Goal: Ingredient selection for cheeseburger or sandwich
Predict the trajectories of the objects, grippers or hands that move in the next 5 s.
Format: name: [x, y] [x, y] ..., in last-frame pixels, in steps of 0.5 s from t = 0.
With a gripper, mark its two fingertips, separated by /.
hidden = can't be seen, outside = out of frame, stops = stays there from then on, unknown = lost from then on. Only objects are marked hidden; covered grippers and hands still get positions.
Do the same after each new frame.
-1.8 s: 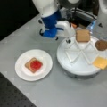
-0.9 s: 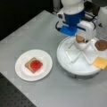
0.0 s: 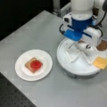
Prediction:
gripper: [75, 41]/[87, 47] [74, 41]/[86, 48] [75, 42]/[87, 48] [74, 43]/[86, 50] [76, 45]/[88, 52] [76, 46]/[87, 52] [76, 46]/[88, 53] [77, 47]/[89, 53] [77, 46]/[89, 53] [76, 47]/[88, 54] [76, 47]/[88, 54]

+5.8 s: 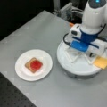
bread slice: hidden hidden hidden hidden [72, 37] [71, 38] [70, 38] [69, 39] [68, 39] stops
yellow cheese slice: [101, 63] [101, 62] [102, 61] [103, 58] [103, 54] [103, 52] [103, 51] [103, 50] [103, 49] stops
gripper: [77, 50]/[90, 56] [76, 50]/[89, 55] [75, 50]/[89, 54] [74, 51]/[89, 53] [74, 52]/[89, 53] [75, 54]/[89, 53] [74, 54]/[88, 52] [75, 56]/[87, 52] [75, 56]/[87, 52] [75, 56]/[87, 52] [76, 57]/[87, 52]

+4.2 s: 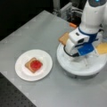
gripper: [75, 56]/[87, 52] [76, 57]/[87, 52] [76, 57]/[87, 52] [76, 57]/[87, 52] [78, 58]/[87, 52] [78, 59]/[87, 52] [78, 59]/[87, 52] [78, 59]/[87, 52] [78, 59]/[87, 52] [78, 58]/[87, 51] [79, 57]/[88, 50]

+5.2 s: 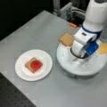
gripper: [79, 57]/[88, 50] [79, 55]/[89, 48] [78, 52]/[92, 48] [75, 50]/[90, 47] [74, 48]/[90, 47] [74, 45]/[91, 47] [77, 35]/[93, 43] [74, 34]/[89, 42] [70, 33]/[85, 40] [70, 32]/[84, 40] [64, 28]/[77, 33]

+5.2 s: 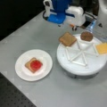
gripper: [61, 26]/[74, 30] [61, 24]/[71, 25] [64, 26]/[71, 24] [63, 28]/[68, 25] [63, 32]/[67, 28] [63, 35]/[67, 31] [63, 36]/[66, 30] [62, 37]/[64, 31] [64, 37]/[65, 31] [64, 38]/[66, 31] [64, 39]/[66, 32]

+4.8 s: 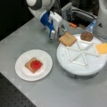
bread slice: [68, 39] [68, 39] [68, 39] [68, 39] [69, 38] [68, 37] [63, 34] [59, 33] [54, 31] [48, 32] [44, 36]
gripper: [64, 38]/[66, 32] [65, 39]/[66, 32] [65, 39]/[66, 33] [65, 39]/[66, 34] [64, 37]/[64, 35] [63, 37]/[63, 36] [59, 34]/[59, 32] [54, 32]/[54, 31] [48, 30]/[49, 29] [43, 30]/[43, 29] [39, 34]/[39, 33]

